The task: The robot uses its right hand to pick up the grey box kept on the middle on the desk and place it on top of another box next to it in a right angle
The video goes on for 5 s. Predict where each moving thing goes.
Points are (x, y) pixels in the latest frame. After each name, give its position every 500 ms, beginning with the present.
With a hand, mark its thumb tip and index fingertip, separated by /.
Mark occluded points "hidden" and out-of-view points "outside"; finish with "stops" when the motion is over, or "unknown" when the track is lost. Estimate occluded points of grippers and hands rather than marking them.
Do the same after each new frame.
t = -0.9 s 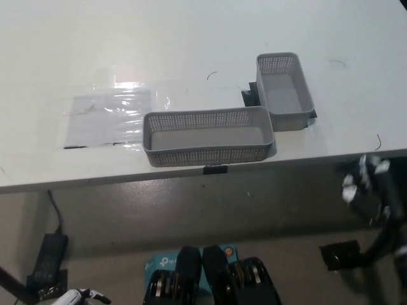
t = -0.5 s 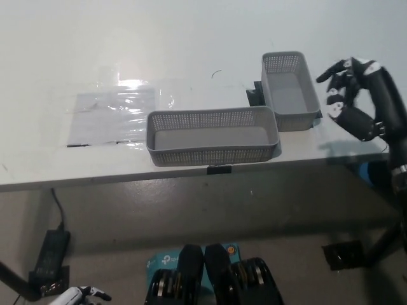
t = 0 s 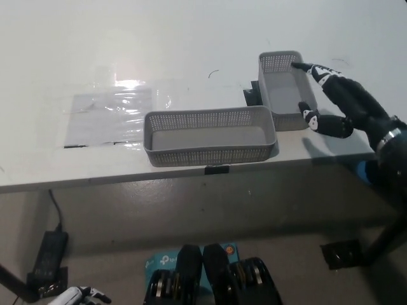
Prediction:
small grey perforated basket: (287, 91) (287, 91) (287, 91) (291, 86) (289, 88) (293, 92) (295, 93) (304, 86) (327, 46) (309, 38) (270, 63)
right robot hand: (301, 104)/(292, 64) (311, 86)/(296, 47) (289, 118)/(270, 84) (307, 128)/(288, 99) (296, 130)/(280, 107) (285, 130)/(275, 114) (281, 130)/(275, 117) (288, 123)/(283, 107) (303, 93)/(303, 67) (284, 87)/(281, 58) (245, 107)/(244, 82)
left robot hand: (97, 304)/(111, 301) (97, 304)/(111, 301) (97, 304)/(108, 299) (94, 304)/(106, 297) (95, 303)/(106, 294) (94, 302)/(105, 291) (93, 303)/(104, 293) (93, 304)/(103, 293) (93, 304)/(102, 292) (91, 304)/(102, 296) (90, 304)/(101, 298)

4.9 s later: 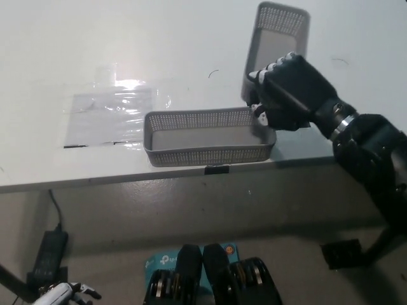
small grey perforated basket: (275, 57) (249, 86) (222, 114) (207, 122) (202, 122) (178, 123) (172, 123) stops
right robot hand: (250, 102)/(249, 77) (227, 124)/(224, 104) (202, 146)/(197, 130) (188, 156)/(182, 143) (183, 160)/(178, 146) (178, 170)/(154, 138) (178, 173)/(149, 136) (196, 157)/(169, 111) (233, 143)/(211, 90) (306, 155)/(296, 107) (336, 192)/(335, 155)

